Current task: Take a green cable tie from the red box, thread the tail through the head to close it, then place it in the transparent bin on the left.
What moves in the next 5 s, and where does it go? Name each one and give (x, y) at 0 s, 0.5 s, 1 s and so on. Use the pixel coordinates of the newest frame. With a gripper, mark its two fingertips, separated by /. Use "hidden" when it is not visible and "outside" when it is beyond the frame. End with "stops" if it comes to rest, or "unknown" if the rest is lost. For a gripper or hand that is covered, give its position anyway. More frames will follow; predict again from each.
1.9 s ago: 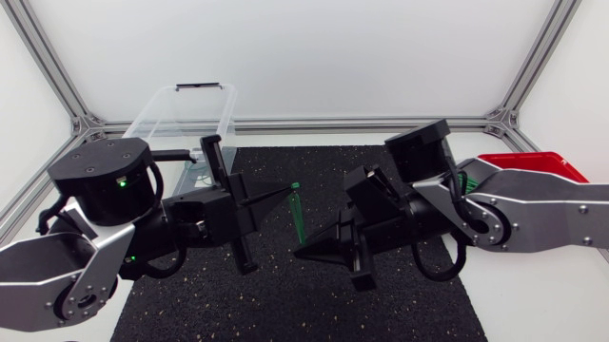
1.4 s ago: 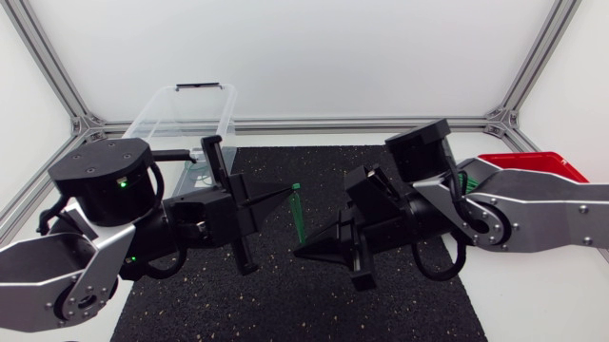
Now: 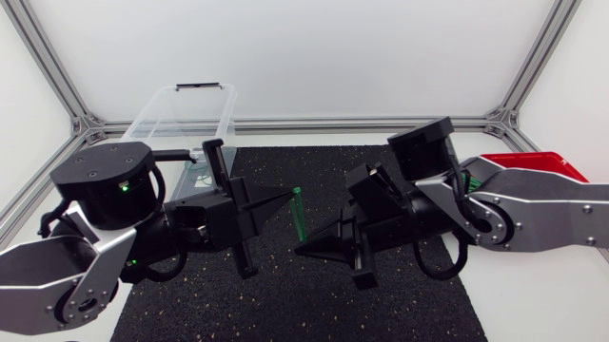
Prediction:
green cable tie: (299, 219) (298, 220) (298, 220) (298, 221) (297, 223) (296, 226) (297, 231) (294, 230) (291, 230) (295, 233) (299, 241)
robot's left gripper: (298, 192)/(298, 192) (298, 192)/(298, 192) (298, 192)/(298, 192) (297, 195)/(297, 195) (298, 199)/(298, 199) (294, 210)/(294, 210) (299, 219)/(299, 219) (290, 212)/(290, 212) (288, 212)/(288, 212) (296, 218)/(296, 218) (301, 226)/(301, 226)
robot's right gripper: (293, 253)/(293, 253) (293, 253)/(293, 253) (293, 253)/(293, 253) (292, 254)/(292, 254) (291, 254)/(291, 254) (290, 255)/(290, 255) (290, 255)/(290, 255) (293, 246)/(298, 233) (305, 232)/(320, 205) (302, 227)/(324, 196) (295, 219)/(319, 186)

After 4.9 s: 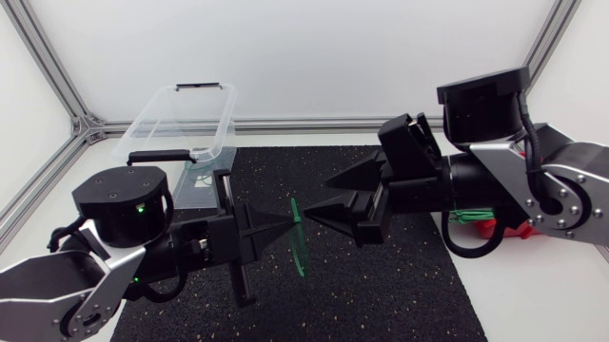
green cable tie: (299, 240) (302, 242) (301, 243) (304, 243) (312, 244) (322, 245) (317, 240) (281, 208) (249, 154) (228, 162) (206, 169)
robot's left gripper: (298, 223)/(298, 223) (302, 226)/(302, 226) (303, 227)/(303, 227) (303, 227)/(303, 227) (310, 231)/(310, 231) (323, 240)/(323, 240) (315, 235)/(315, 235) (283, 204)/(283, 204) (241, 128)/(241, 128) (174, 53)/(174, 54) (166, 75)/(187, 99)
robot's right gripper: (300, 215)/(324, 183) (290, 214)/(308, 190) (294, 210)/(299, 202) (292, 210)/(293, 209) (291, 208)/(291, 208) (290, 209)/(290, 209) (283, 204)/(283, 204) (287, 202)/(307, 175) (308, 206)/(335, 176) (310, 209)/(338, 180) (313, 208)/(341, 179)

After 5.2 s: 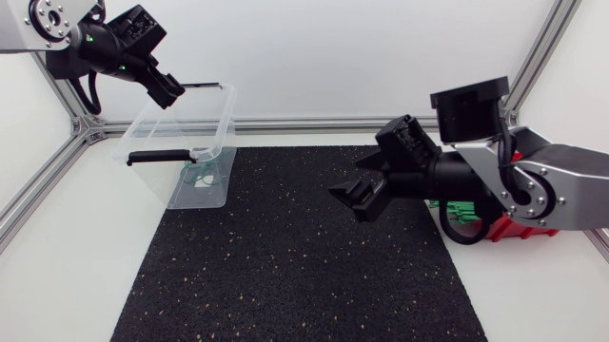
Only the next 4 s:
robot's left gripper: (159, 65)/(187, 94) (113, 54)/(160, 85) (79, 91)/(138, 115) (57, 141)/(121, 157) (68, 191)/(125, 199) (72, 212)/(126, 215) stops
robot's right gripper: (324, 195)/(353, 167) (375, 177)/(408, 152) (423, 182)/(466, 156) (446, 194)/(498, 169) (464, 202)/(521, 190) (467, 205)/(528, 195) (492, 205)/(562, 199) (496, 203)/(565, 199) (480, 204)/(540, 201)

